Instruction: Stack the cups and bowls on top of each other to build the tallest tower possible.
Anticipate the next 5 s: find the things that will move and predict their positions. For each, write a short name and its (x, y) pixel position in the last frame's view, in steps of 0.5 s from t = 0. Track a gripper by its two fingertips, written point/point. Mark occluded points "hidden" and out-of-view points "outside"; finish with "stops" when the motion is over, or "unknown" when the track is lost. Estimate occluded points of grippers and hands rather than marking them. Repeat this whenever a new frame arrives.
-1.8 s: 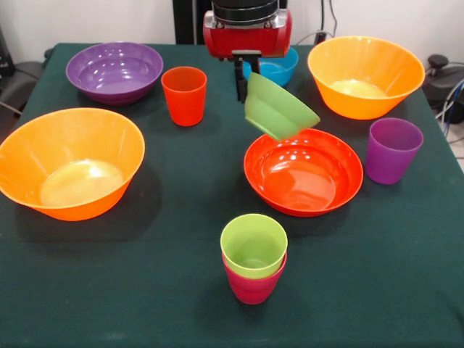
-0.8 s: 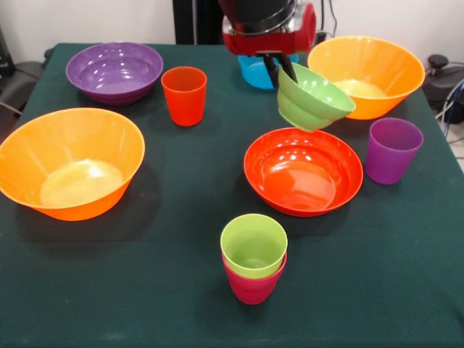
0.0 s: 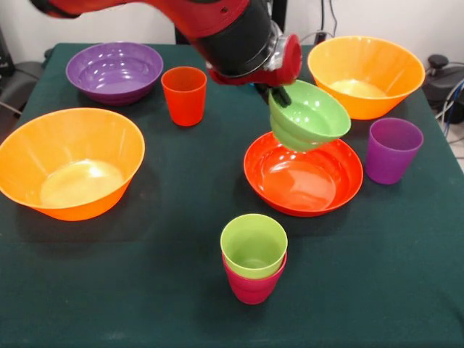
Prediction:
green bowl: (307, 116) (287, 123) (264, 127) (243, 149) (233, 171) (246, 190) (255, 196) (256, 192) (256, 192) (266, 196) (281, 205)
gripper: (274, 109)/(274, 109) (251, 111)/(251, 111) (227, 119)/(227, 119) (209, 141)/(209, 141) (209, 162)/(209, 162) (226, 183)/(226, 183) (232, 182)/(232, 182) (229, 177)/(229, 177) (230, 178)/(230, 178) (243, 185)/(243, 185) (257, 193)/(257, 193)

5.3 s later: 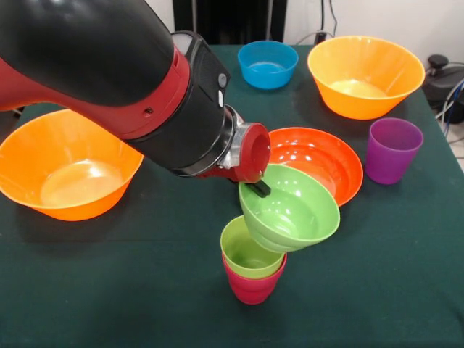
green bowl: (288, 208) (287, 211) (282, 213) (280, 211) (280, 212) (275, 213) (264, 212) (262, 215) (262, 217) (263, 213) (259, 218)
gripper: (260, 194)/(260, 194) (258, 198)/(258, 198) (255, 199)/(255, 199) (253, 196)/(253, 196) (254, 198)/(254, 198) (248, 199)/(248, 199) (238, 198)/(238, 198) (235, 201)/(235, 201) (236, 205)/(236, 205) (236, 204)/(236, 204) (232, 207)/(232, 207)

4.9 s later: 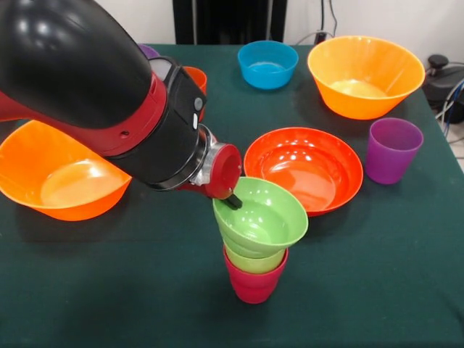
gripper: (232, 207)/(232, 207) (242, 212)/(221, 208) (245, 215)/(218, 209) (242, 208)/(216, 203) (240, 206)/(213, 200) (235, 199)/(207, 194) (241, 192)/(210, 188) (240, 168)/(204, 164) (230, 119)/(191, 114) (241, 87)/(202, 82) (272, 99)/(236, 96)

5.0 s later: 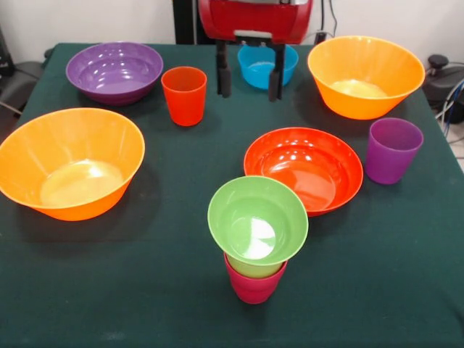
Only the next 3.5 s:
gripper: (272, 99)/(236, 96) (280, 98)/(247, 96) (269, 78)/(238, 77) (264, 73)/(236, 72) (257, 76)/(229, 76) (214, 74)/(186, 72) (199, 73)/(171, 70) (203, 74)/(175, 71)

